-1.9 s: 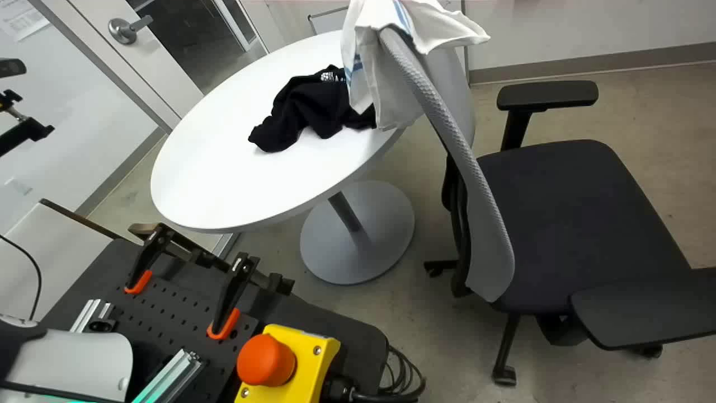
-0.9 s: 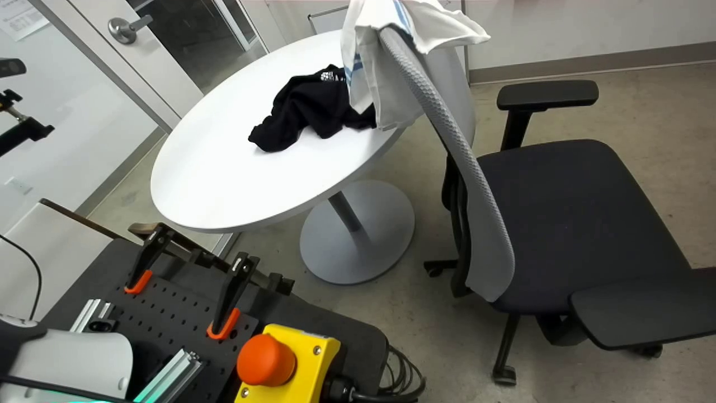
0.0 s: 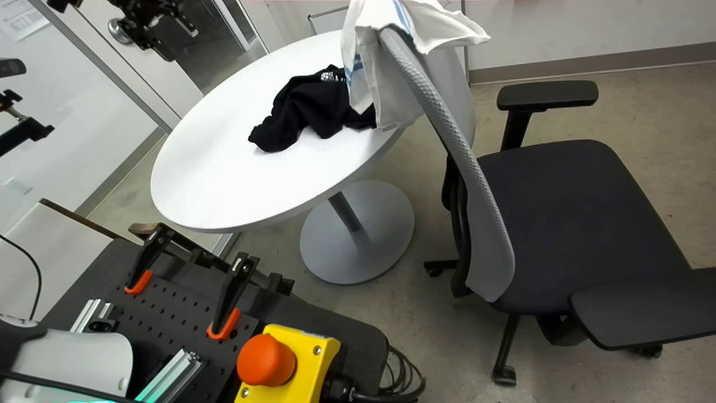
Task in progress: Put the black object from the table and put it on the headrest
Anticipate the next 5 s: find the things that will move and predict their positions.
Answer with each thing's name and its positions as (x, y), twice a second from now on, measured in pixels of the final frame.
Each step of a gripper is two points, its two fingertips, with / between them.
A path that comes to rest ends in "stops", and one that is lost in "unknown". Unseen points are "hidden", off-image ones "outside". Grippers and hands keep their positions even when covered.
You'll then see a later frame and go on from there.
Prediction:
black T-shirt with white logo: (313, 106) (313, 106) (313, 106) (313, 106) (313, 106) (313, 106) (312, 106) (305, 102) (272, 95) (222, 82) (180, 76)
gripper: (195, 34)/(175, 58) (227, 68)/(207, 87) (247, 99)/(228, 116) (257, 110)/(239, 127) (265, 118)/(249, 134) (266, 130)/(257, 139) (261, 132)/(260, 133) (246, 109)/(245, 109) (187, 54)/(186, 54) outside outside

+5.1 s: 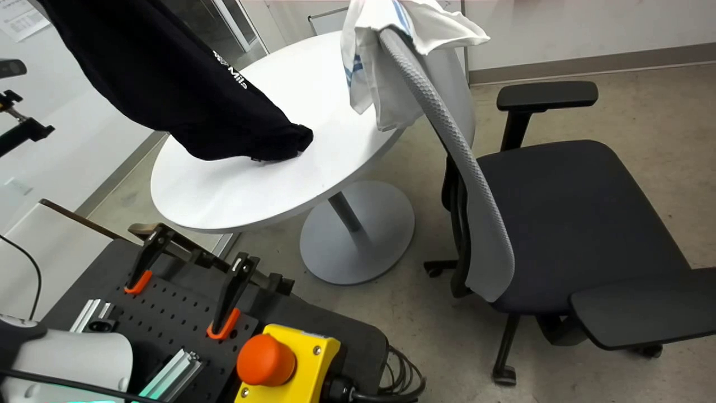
black T-shirt with white logo: (176, 76) (197, 74) (266, 68) (296, 65) (326, 63) (347, 65) (356, 67) (366, 64) (378, 68) (393, 79) (402, 86)

